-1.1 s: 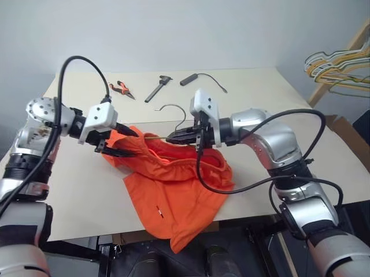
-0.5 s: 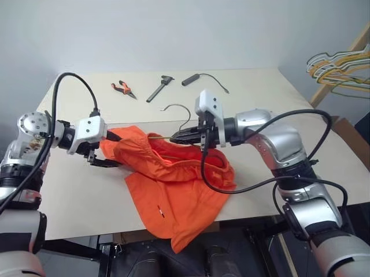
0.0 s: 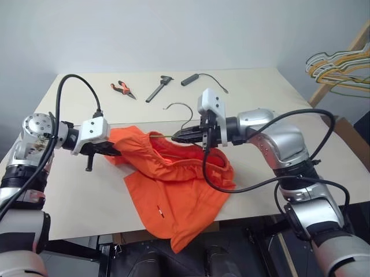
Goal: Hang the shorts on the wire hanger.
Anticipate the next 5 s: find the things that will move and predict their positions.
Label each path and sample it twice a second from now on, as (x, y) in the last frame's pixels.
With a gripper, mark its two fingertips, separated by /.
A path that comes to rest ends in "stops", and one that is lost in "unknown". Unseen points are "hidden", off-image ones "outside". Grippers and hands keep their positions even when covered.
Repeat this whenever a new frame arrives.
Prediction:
olive green wire hanger: (181, 140) (186, 143) (191, 145) (190, 133) (189, 129) (187, 128) (186, 127) (182, 127) stops
left gripper: (120, 151)/(122, 154) (116, 151)/(118, 154) (112, 151)/(113, 154) (115, 149)/(117, 158) (133, 131)/(133, 152) (148, 131)/(149, 146) (152, 141)/(155, 144) (150, 142)/(152, 145) stops
right gripper: (173, 136)/(171, 138) (179, 137)/(177, 140) (184, 138)/(183, 141) (184, 129)/(183, 132) (183, 125)/(182, 129) (182, 125)/(180, 128) (181, 123)/(179, 127) (213, 108)/(208, 129) (221, 124)/(215, 150) (216, 142)/(211, 155) (212, 150)/(208, 154)

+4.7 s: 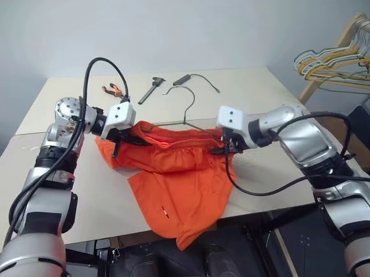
orange shorts: (173, 177) (172, 177) (204, 173) (242, 169) (290, 159) (330, 153) (341, 158) (347, 166) (345, 166) stops
olive green wire hanger: (183, 126) (181, 127) (231, 122) (290, 118) (355, 114) hidden hidden hidden hidden hidden hidden
left gripper: (150, 141)/(153, 144) (147, 145)/(150, 149) (160, 116)/(167, 126) (176, 77)/(189, 97) (186, 66)/(201, 87) (183, 62)/(199, 85) (180, 58)/(197, 81) (180, 59)/(197, 83) (179, 62)/(195, 86) (178, 65)/(194, 90) (168, 84)/(184, 109)
right gripper: (213, 148)/(208, 152) (211, 152)/(208, 155) (243, 157)/(240, 160) (281, 164)/(278, 167) (333, 155)/(330, 158) outside outside outside outside outside outside

